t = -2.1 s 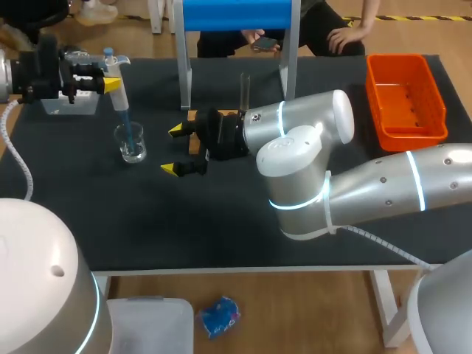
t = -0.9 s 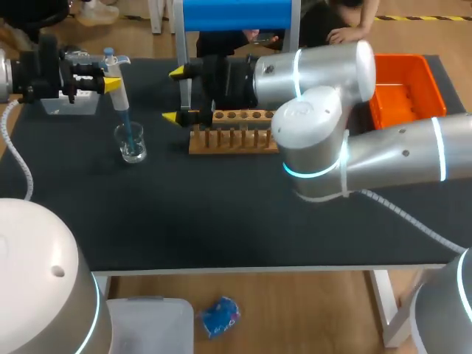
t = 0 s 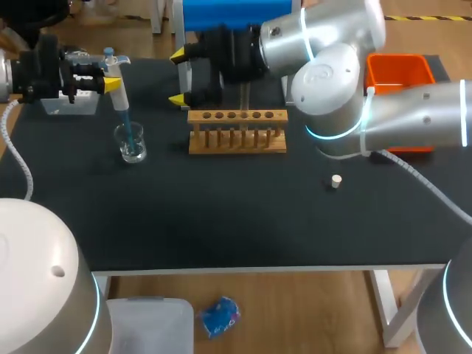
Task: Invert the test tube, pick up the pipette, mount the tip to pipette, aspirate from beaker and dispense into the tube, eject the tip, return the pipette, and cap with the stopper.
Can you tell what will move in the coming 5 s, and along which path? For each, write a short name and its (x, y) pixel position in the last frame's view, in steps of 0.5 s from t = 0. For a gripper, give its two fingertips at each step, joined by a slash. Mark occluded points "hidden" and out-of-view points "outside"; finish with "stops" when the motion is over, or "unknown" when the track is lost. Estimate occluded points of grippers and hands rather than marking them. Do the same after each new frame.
robot's right gripper: (169, 100)/(169, 64) (155, 71)/(158, 38) (141, 69)/(143, 35) (135, 64)/(137, 35) (120, 49)/(120, 44) (104, 43)/(104, 43) (101, 48)/(101, 48) (103, 49)/(103, 49) (104, 49)/(104, 49) (105, 52)/(105, 52) (106, 55)/(106, 55)

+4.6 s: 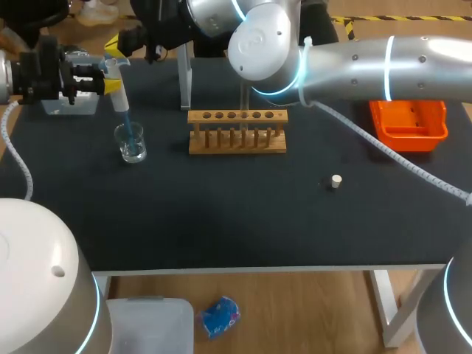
robot's right gripper: (105, 53)/(105, 52) (106, 56)/(106, 56) (107, 59)/(107, 59) (107, 61)/(107, 61) (104, 55)/(104, 54) (103, 42)/(103, 41) (120, 45)/(124, 20) (177, 43)/(180, 9) (247, 52)/(251, 19) (300, 85)/(300, 53) (298, 103)/(296, 72)

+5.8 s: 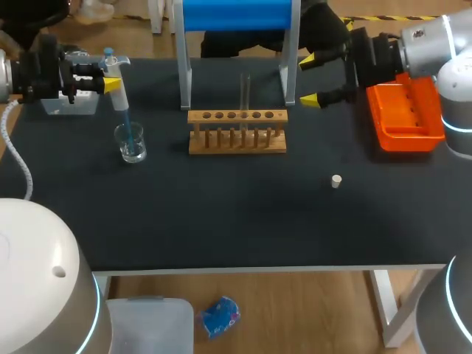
white pipette with blue tip: (119, 92) (119, 92) (119, 89) (120, 84) (119, 75) (118, 68) (118, 66) (128, 53) (152, 31) (166, 20) (170, 18)
robot's left gripper: (118, 74)/(120, 80) (118, 74)/(120, 80) (118, 72)/(120, 79) (120, 64)/(122, 71) (120, 56)/(123, 63) (117, 47)/(120, 55) (117, 47)/(120, 55) (124, 34)/(128, 41) (154, 4)/(157, 12) outside/(171, 3) outside/(173, 2)

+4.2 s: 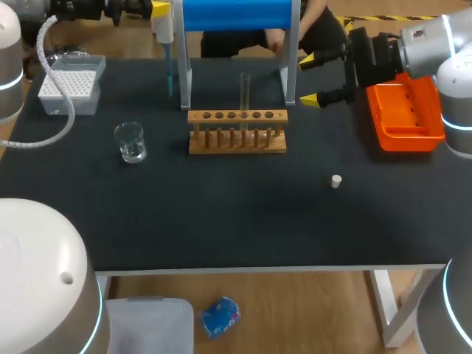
white pipette with blue tip: (164, 21) (168, 20) (180, 13) (204, 3) (218, 1) (225, 1) (245, 1) (251, 1) (250, 2) (247, 4) (243, 4)
robot's left gripper: outside/(169, 5) outside/(171, 3) outside outside outside outside outside outside outside outside outside

